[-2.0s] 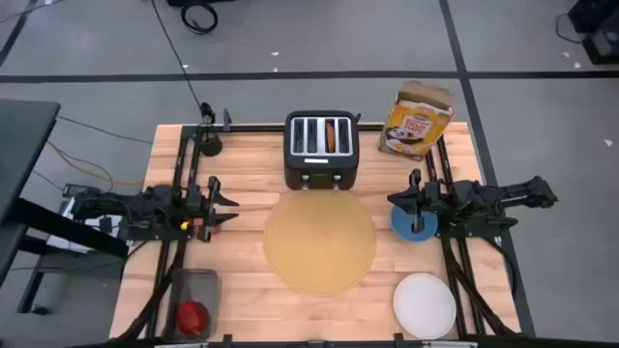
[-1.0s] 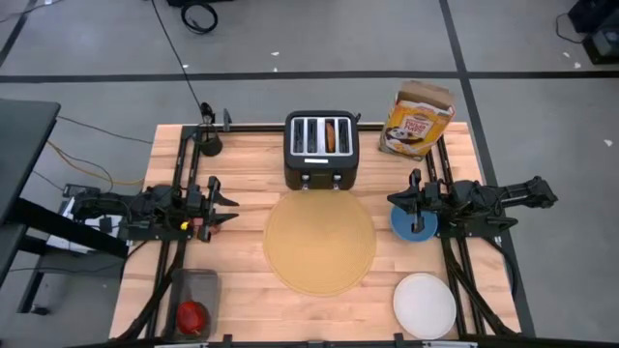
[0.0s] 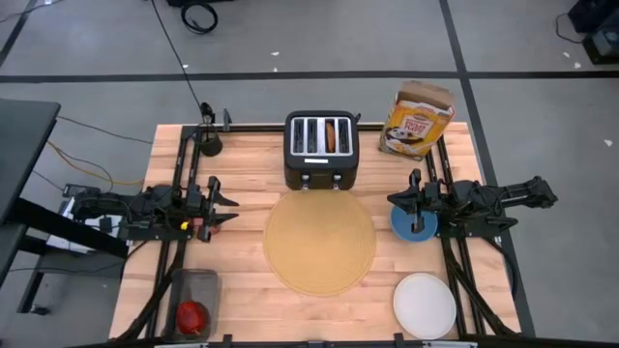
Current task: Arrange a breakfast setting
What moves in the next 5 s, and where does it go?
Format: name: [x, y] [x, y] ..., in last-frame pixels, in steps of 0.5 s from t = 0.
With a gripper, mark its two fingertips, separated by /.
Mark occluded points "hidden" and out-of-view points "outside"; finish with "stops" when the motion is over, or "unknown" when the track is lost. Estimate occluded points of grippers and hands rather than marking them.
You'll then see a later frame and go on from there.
blue bowl: [414, 219] [414, 219] [414, 219] [414, 219] [414, 219] [414, 219] [414, 219] [414, 219] [416, 219] [397, 217] [351, 222]
robot's left gripper: [240, 206]/[239, 215] [240, 205]/[238, 214] [227, 182]/[223, 187] [242, 173]/[242, 180] [280, 175]/[281, 183] [278, 168]/[277, 175] [274, 189]/[273, 198] [273, 200]/[272, 209] [272, 206]/[271, 215] [270, 214]/[268, 223] [272, 204]/[271, 213]
robot's right gripper: [386, 197]/[386, 196] [386, 197]/[386, 196] [386, 197]/[386, 196] [386, 198]/[386, 196] [391, 189]/[391, 188] [406, 166]/[405, 165] [374, 208]/[374, 208] [386, 228]/[394, 224] [391, 228]/[398, 224] [393, 230]/[394, 230] [354, 251]/[354, 250]

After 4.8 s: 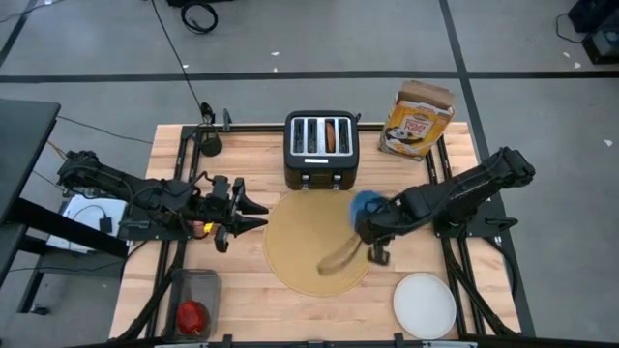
blue bowl: [371, 213] [320, 235] stops
robot's left gripper: [271, 211]/[269, 220] [272, 202]/[271, 210] [272, 202]/[271, 210] [272, 203]/[271, 211] [272, 203]/[271, 211] [272, 204]/[269, 212] [269, 185]/[265, 195] [288, 204]/[284, 219] [284, 196]/[278, 212] [282, 193]/[280, 210] [293, 172]/[295, 190]
robot's right gripper: [367, 239]/[367, 238] [338, 249]/[337, 249] [339, 243]/[339, 242] [343, 245]/[339, 242] [345, 247]/[339, 243] [351, 202]/[351, 193] [391, 127]/[403, 109] [414, 111]/[422, 95] [405, 116]/[410, 104] [409, 129]/[410, 126] [418, 127]/[418, 126]

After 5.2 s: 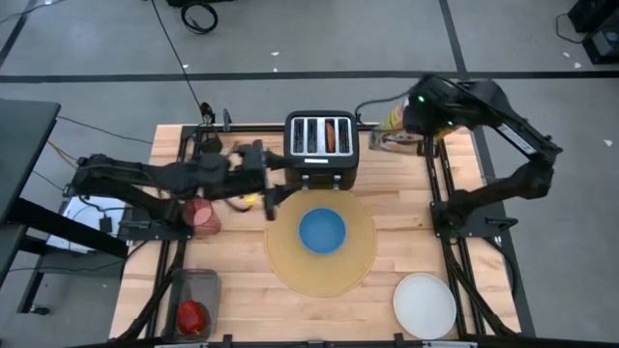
yellow cereal box: [414, 126] [397, 155] [381, 159] [378, 163] [377, 162] [375, 154] [319, 102] [277, 66] [290, 72] [312, 94] [341, 126]
robot's left gripper: [303, 160]/[309, 181] [340, 154]/[350, 177] [369, 149]/[380, 171] [367, 161]/[377, 182] [366, 170]/[372, 186] [359, 160]/[364, 173] [321, 114]/[327, 129] [291, 90]/[295, 109] [307, 98]/[310, 117] [315, 100]/[318, 121] [283, 125]/[282, 157]
robot's right gripper: [415, 127]/[415, 127] [404, 148]/[404, 148] [398, 160]/[398, 160] [396, 165]/[396, 165] [389, 167]/[389, 167] [390, 150]/[388, 136] [434, 130]/[434, 100] [359, 144]/[355, 110] [344, 134]/[332, 103] [347, 123]/[339, 101] [389, 124]/[382, 102]

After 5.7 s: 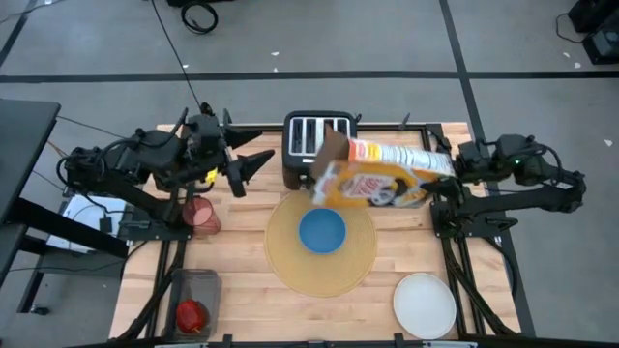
yellow cereal box: [381, 172] [382, 194] [377, 205] [372, 204] [374, 202] [377, 201] [377, 203] [376, 206] [380, 205] [386, 203] [394, 186]
robot's left gripper: [265, 131]/[275, 150] [276, 124]/[291, 139] [284, 132]/[299, 147] [286, 139]/[299, 155] [286, 141]/[300, 157] [286, 141]/[300, 157] [287, 141]/[301, 156] [287, 140]/[301, 156] [287, 140]/[301, 155] [283, 131]/[297, 146] [282, 109]/[294, 128]
robot's right gripper: [417, 186]/[412, 169] [422, 204]/[416, 187] [404, 208]/[399, 191] [400, 204]/[396, 189] [401, 205]/[398, 189] [406, 203]/[403, 187] [407, 205]/[403, 189] [404, 208]/[400, 193] [409, 207]/[405, 191] [420, 205]/[415, 190] [426, 196]/[419, 181]

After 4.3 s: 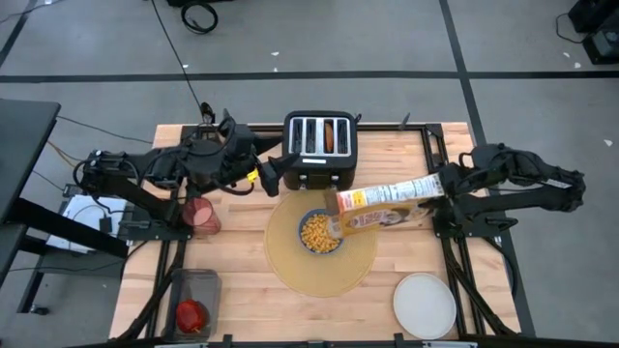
yellow cereal box: [384, 205] [390, 200] [400, 165] [470, 92] [481, 75] [417, 80] [383, 82] [360, 83] [344, 90] [348, 107] [353, 125]
robot's left gripper: [285, 137]/[299, 152] [286, 115]/[297, 133] [277, 103]/[290, 124] [317, 118]/[330, 141] [336, 115]/[345, 141] [333, 110]/[341, 136] [343, 116]/[349, 139] [347, 112]/[353, 135] [345, 112]/[349, 125] [323, 117]/[327, 129] [336, 154]/[337, 166]
robot's right gripper: [416, 206]/[411, 191] [424, 201]/[418, 186] [440, 177]/[430, 162] [506, 122]/[491, 103] [489, 119]/[474, 99] [443, 124]/[430, 105] [417, 116]/[407, 99] [403, 116]/[394, 100] [378, 125]/[372, 108] [368, 146]/[365, 120] [358, 165]/[351, 140]

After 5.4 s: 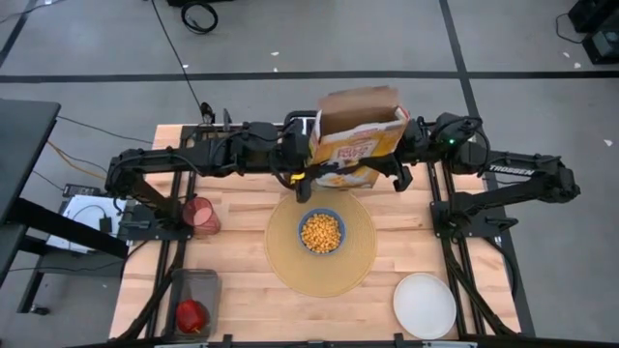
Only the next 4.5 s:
yellow cereal box: [356, 138] [359, 136] [385, 121] [419, 104] [423, 111] [426, 118] [425, 119] [424, 122] [422, 126] [418, 127]
robot's left gripper: [337, 155]/[339, 167] [332, 147]/[336, 170] [277, 131]/[284, 153] [250, 137]/[260, 154] [253, 137]/[264, 153] [259, 139]/[270, 155] [262, 152]/[271, 169] [257, 158]/[267, 175] [243, 156]/[255, 170] [241, 143]/[256, 154]
robot's right gripper: [355, 159]/[352, 148] [359, 152]/[358, 149] [384, 135]/[384, 132] [416, 119]/[418, 118] [421, 136]/[423, 136] [422, 135]/[425, 135] [408, 136]/[421, 135] [411, 145]/[429, 141] [414, 133]/[431, 127] [414, 131]/[430, 125]

